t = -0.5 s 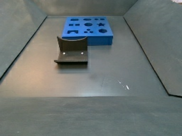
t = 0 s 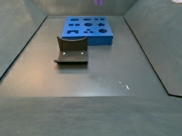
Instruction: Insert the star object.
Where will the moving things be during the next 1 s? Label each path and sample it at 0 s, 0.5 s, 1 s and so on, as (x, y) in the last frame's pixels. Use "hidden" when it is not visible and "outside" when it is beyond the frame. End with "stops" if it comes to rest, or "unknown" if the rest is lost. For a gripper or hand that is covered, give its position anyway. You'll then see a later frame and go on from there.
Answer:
purple star peg: (98, 2) (102, 8) (104, 12)

